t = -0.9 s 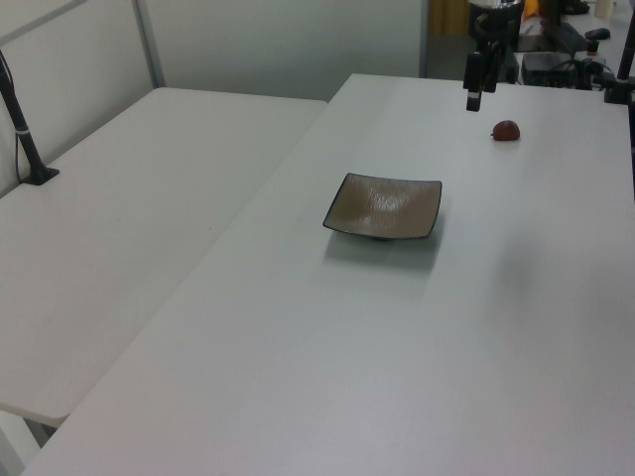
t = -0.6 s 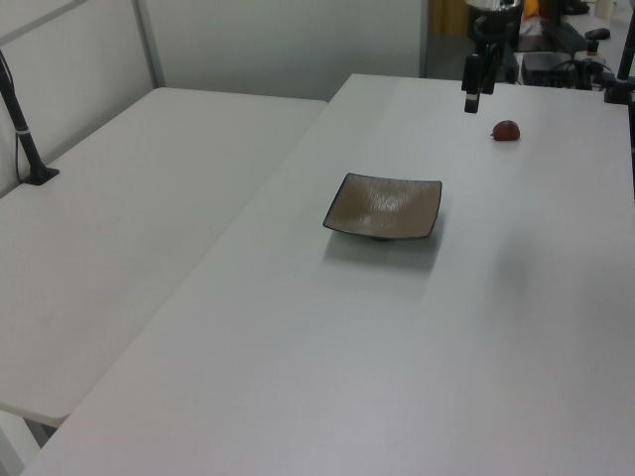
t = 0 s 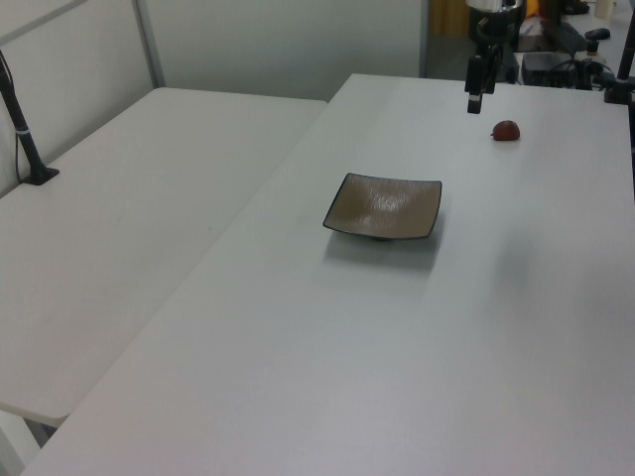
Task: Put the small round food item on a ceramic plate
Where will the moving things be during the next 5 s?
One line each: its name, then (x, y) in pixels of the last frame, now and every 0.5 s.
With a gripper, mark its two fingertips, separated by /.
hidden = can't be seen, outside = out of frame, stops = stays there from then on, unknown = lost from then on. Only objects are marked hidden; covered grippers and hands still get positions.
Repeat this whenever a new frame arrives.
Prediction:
small round dark red food item: (506, 131) (506, 131) (506, 131) (506, 131) (506, 131) (506, 131) (505, 131) (490, 124) (469, 123) (441, 144) (408, 184)
gripper: (487, 94)/(474, 113) (492, 91)/(488, 113) (501, 77)/(502, 103) (508, 58)/(507, 84) (510, 72)/(508, 97) (513, 104)/(510, 129) (512, 125)/(512, 135) (496, 122)/(496, 126) (481, 117)/(480, 120) (448, 137)/(446, 140) (416, 184)/(412, 188)

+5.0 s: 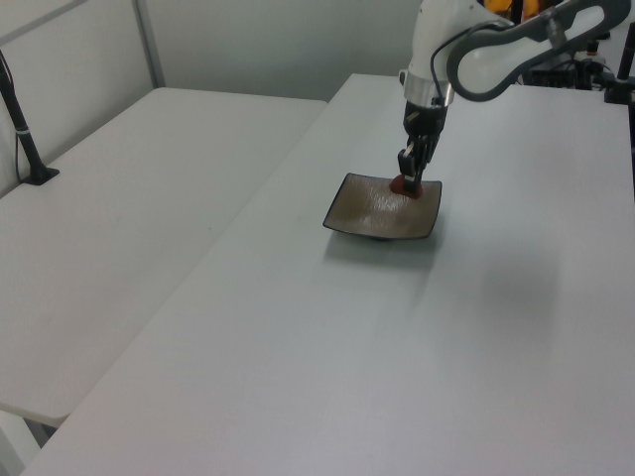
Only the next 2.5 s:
small round dark red food item: (406, 186) (395, 210) stops
gripper: (415, 187)/(410, 190) (401, 198)/(383, 210) (414, 179)/(393, 194) (478, 132)/(466, 154) (493, 115)/(479, 136) (493, 119)/(479, 139)

